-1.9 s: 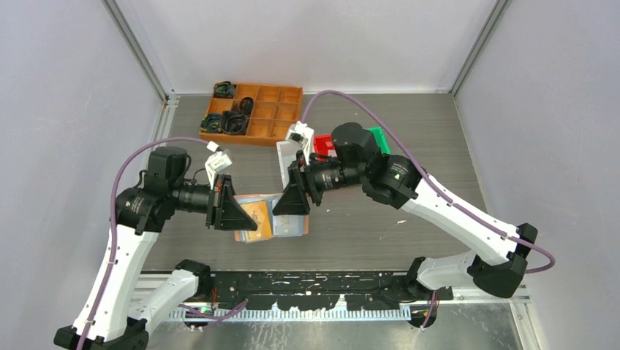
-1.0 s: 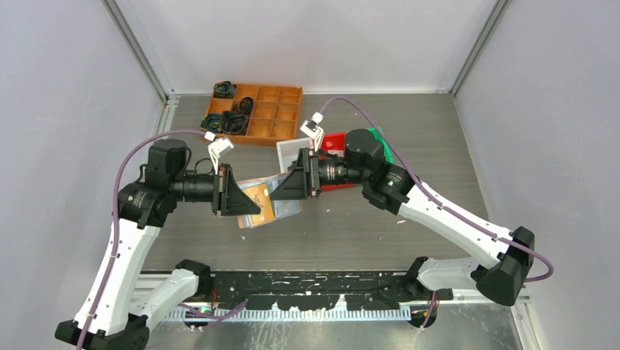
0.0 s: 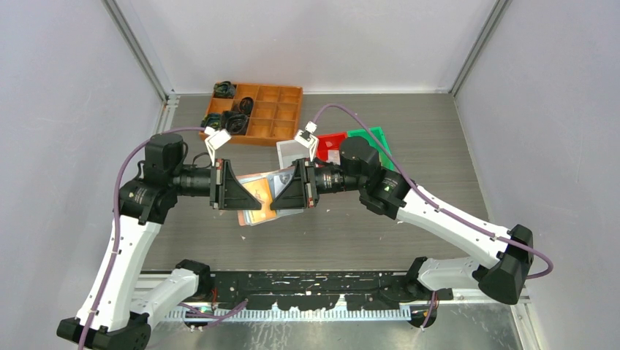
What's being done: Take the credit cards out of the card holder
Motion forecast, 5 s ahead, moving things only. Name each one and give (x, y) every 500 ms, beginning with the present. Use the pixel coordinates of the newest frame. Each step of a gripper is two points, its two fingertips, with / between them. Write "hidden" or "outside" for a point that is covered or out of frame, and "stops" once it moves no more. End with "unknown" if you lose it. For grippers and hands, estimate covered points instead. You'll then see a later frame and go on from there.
tan card holder: (269, 196) (267, 200) (268, 198) (269, 198) (267, 197) (269, 195) (268, 197) (266, 199) (266, 197) (253, 183) (245, 180)
orange credit card: (260, 199) (258, 202) (260, 200) (262, 199) (259, 198) (263, 197) (264, 198) (264, 200) (271, 199) (295, 182) (345, 160)
white credit card: (286, 192) (285, 198) (287, 196) (288, 195) (285, 194) (288, 192) (287, 194) (284, 197) (287, 195) (270, 179) (261, 178)
robot's left gripper: (262, 204)/(262, 205) (261, 206)/(261, 207) (261, 205)/(261, 206) (262, 205)/(262, 206) (261, 204)/(260, 205) (262, 201)/(262, 202) (262, 198)/(262, 199) (260, 205)/(260, 207) (261, 204)/(261, 206) (255, 190)/(256, 191) (239, 186)/(242, 188)
robot's right gripper: (270, 207)/(271, 206) (269, 210)/(269, 210) (273, 205)/(273, 205) (275, 205)/(275, 204) (270, 203)/(270, 202) (275, 200)/(275, 200) (272, 199)/(274, 196) (271, 199)/(271, 199) (280, 200)/(280, 200) (299, 185)/(299, 185) (346, 158)/(346, 158)

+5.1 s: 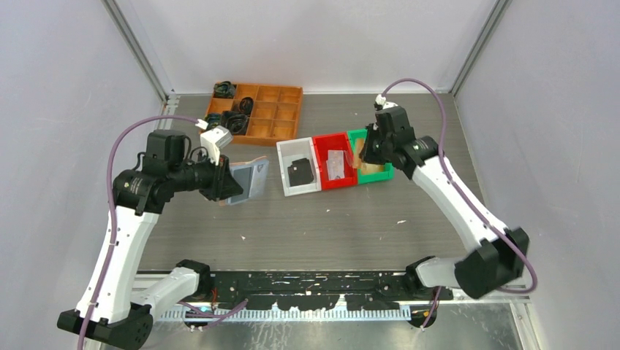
tan card holder: (244, 181) (250, 187) (252, 189) (252, 189) (255, 187) (259, 184) (263, 180) (266, 181) (262, 202) (255, 232) (252, 233)
orange credit card: (358, 155) (368, 160) (369, 161) (369, 162) (370, 162) (370, 162) (370, 162) (370, 162) hidden hidden hidden
white credit card: (260, 179) (268, 185) (270, 187) (271, 187) (275, 185) (279, 181) (284, 177) (286, 176) (277, 191) (264, 218) (259, 218)
robot's left gripper: (240, 187)/(242, 189) (245, 193)/(247, 195) (247, 195)/(248, 197) (246, 195)/(248, 197) (250, 192)/(252, 194) (259, 177)/(260, 178) (259, 179)/(259, 181) (258, 184)/(257, 186) (250, 187)/(255, 211) (252, 202)/(255, 226) (254, 216)/(254, 225)
robot's right gripper: (362, 156)/(362, 156) (375, 150)/(375, 150) (367, 151)/(367, 151) (368, 157)/(378, 158) (337, 135)/(362, 138) (290, 195)/(299, 188) (284, 190)/(284, 181) (285, 185)/(284, 183) (283, 204)/(284, 201) (273, 236)/(274, 232) (265, 236)/(266, 232)

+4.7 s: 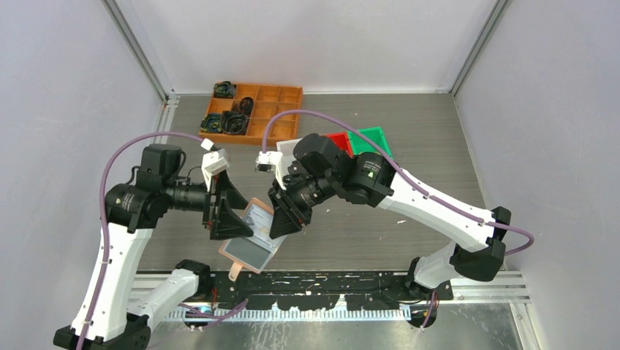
tan card holder: (254, 235) (251, 231) (255, 221) (261, 210) (267, 221) (271, 234) (274, 233) (278, 218) (277, 223) (275, 224) (272, 203)
white credit card: (263, 221) (257, 215) (259, 205) (264, 193) (262, 206) (260, 220) (261, 220) (265, 208) (260, 216) (258, 220) (258, 202)
robot's left gripper: (251, 207)/(254, 231) (254, 219)/(254, 223) (260, 197)/(260, 200) (257, 187)/(258, 190) (255, 188)/(258, 201) (255, 220)/(254, 231) (256, 234)/(255, 238) (262, 220)/(262, 223) (264, 210)/(263, 221) (264, 219)/(262, 222) (265, 199)/(267, 201)
robot's right gripper: (272, 236)/(273, 231) (265, 235)/(266, 230) (267, 214)/(273, 201) (263, 198)/(263, 195) (267, 210)/(268, 207) (260, 232)/(262, 228) (261, 235)/(262, 231) (272, 215)/(275, 209) (272, 212)/(273, 210) (268, 218)/(269, 215) (291, 168)/(302, 161)

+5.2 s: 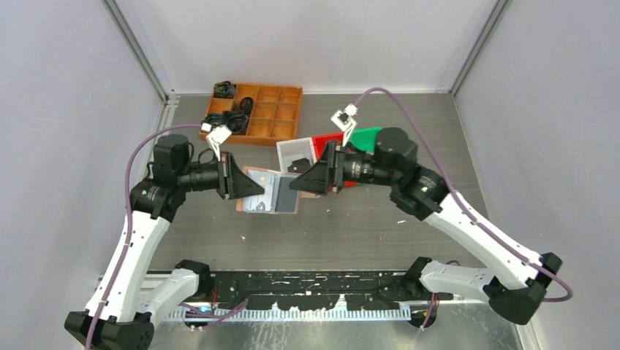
robot's right gripper: (290, 183)/(297, 179) (273, 189)/(278, 190) (270, 187)/(272, 188) (268, 187)/(268, 187) (267, 191)/(267, 191) (273, 192)/(273, 192) (268, 190)/(270, 191) (263, 194)/(263, 194) (269, 196)/(269, 196) (273, 199)/(273, 199) (276, 199)/(276, 199)

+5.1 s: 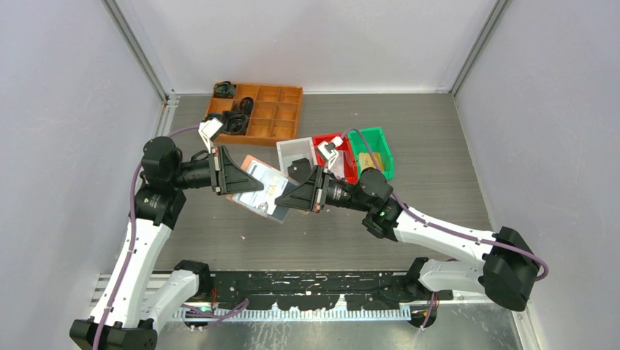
tan card holder: (263, 189) (262, 186) (261, 183) (260, 179) (257, 174) (256, 180) (256, 185) (256, 185) (256, 182) (254, 186) (254, 195)
white credit card: (267, 193) (267, 191) (268, 189) (280, 188) (321, 163) (333, 156) (333, 162) stops
robot's left gripper: (263, 185)/(263, 185) (262, 182)/(262, 182) (261, 181)/(262, 181) (260, 178)/(260, 178) (253, 171)/(254, 171) (252, 177)/(253, 179) (251, 184)/(251, 186) (251, 184)/(251, 187) (250, 178)/(250, 180) (248, 184)/(248, 187) (249, 192)/(249, 194)
robot's right gripper: (276, 199)/(276, 199) (274, 197)/(274, 198) (274, 194)/(273, 195) (282, 196)/(282, 196) (320, 175)/(320, 176) (347, 172)/(347, 172) (331, 158)/(331, 158) (328, 164)/(338, 164) (308, 153)/(326, 151) (288, 186)/(294, 178) (272, 203)/(272, 192)

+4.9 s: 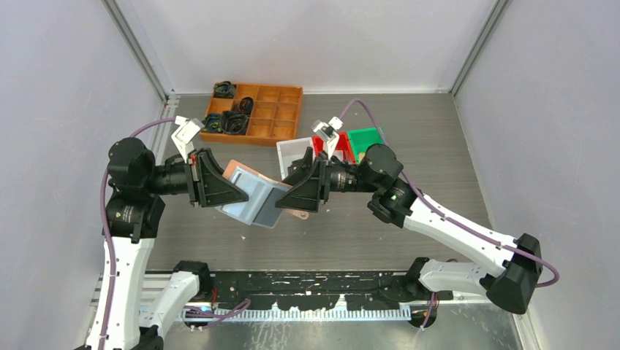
robot's left gripper: (249, 191)/(248, 194) (245, 187)/(247, 190) (242, 193)/(247, 204) (239, 189)/(250, 211) (236, 191)/(248, 215) (233, 193)/(242, 207) (232, 191)/(238, 198) (231, 183)/(236, 189) (239, 189)/(246, 201) (244, 196)/(245, 200) (245, 199)/(246, 203)
robot's right gripper: (275, 202)/(274, 190) (260, 198)/(262, 197) (258, 193)/(260, 193) (258, 196)/(260, 196) (247, 194)/(250, 194) (249, 193)/(253, 193) (256, 195)/(259, 195) (253, 203)/(256, 202) (254, 207)/(256, 205) (262, 210)/(273, 200) (280, 192)/(291, 178)

